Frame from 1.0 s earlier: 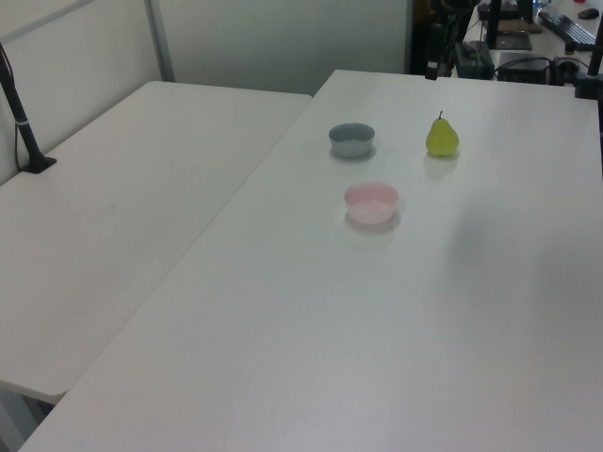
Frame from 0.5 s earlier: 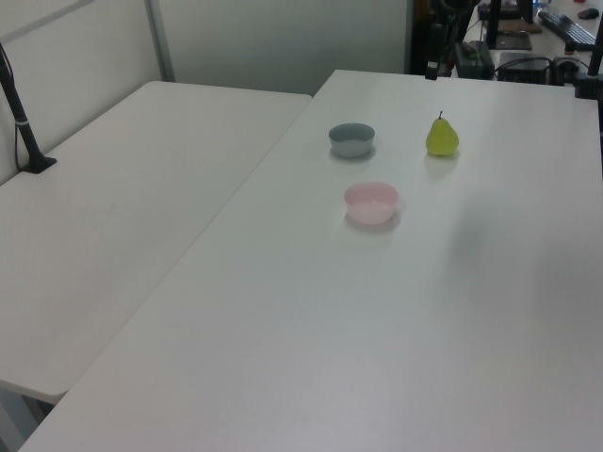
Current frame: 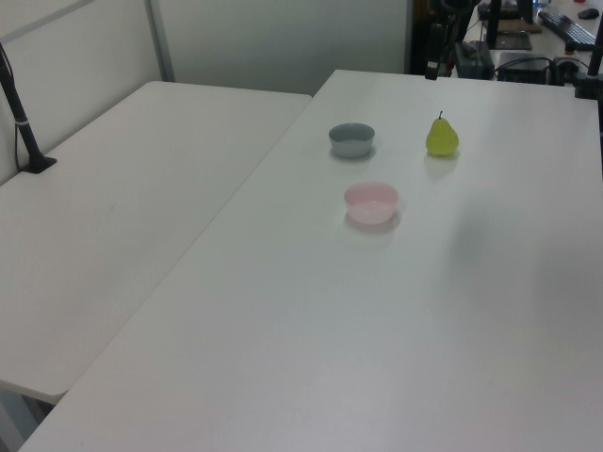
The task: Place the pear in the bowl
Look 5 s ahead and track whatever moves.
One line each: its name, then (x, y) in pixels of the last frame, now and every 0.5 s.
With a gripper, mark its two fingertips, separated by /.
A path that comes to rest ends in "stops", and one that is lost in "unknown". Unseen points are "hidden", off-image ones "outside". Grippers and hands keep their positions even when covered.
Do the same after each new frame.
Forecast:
green pear: (442, 138) (442, 138) (442, 138) (442, 138) (442, 138) (442, 138) (442, 138) (442, 136) (447, 101) (450, 75) (436, 72)
black robot gripper: (431, 78)/(440, 62) (442, 74)/(450, 59) (459, 73)/(464, 59) (448, 96)/(454, 80) (443, 116)/(449, 100) (441, 130)/(447, 113) (437, 145)/(443, 129) (437, 142)/(443, 129) (442, 109)/(448, 96) (447, 82)/(452, 70) (433, 78)/(439, 65)

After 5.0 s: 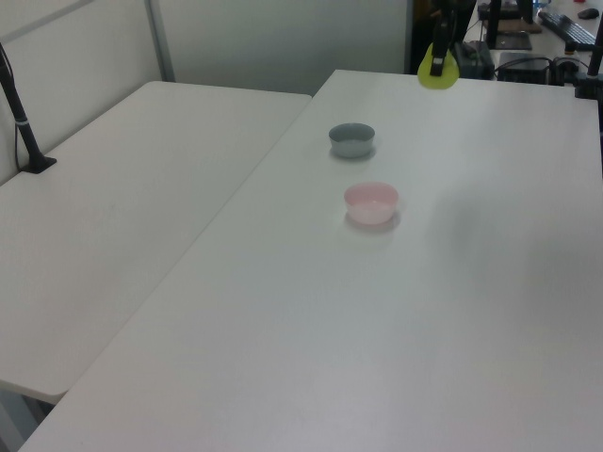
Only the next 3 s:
green pear: (438, 69) (406, 111) (384, 156) (374, 184) (374, 192) stops
black robot gripper: (435, 74)/(441, 62) (403, 119)/(409, 105) (380, 163)/(386, 148) (369, 191)/(375, 175) (367, 196)/(375, 178) (369, 176)/(379, 157) (394, 122)/(405, 104)

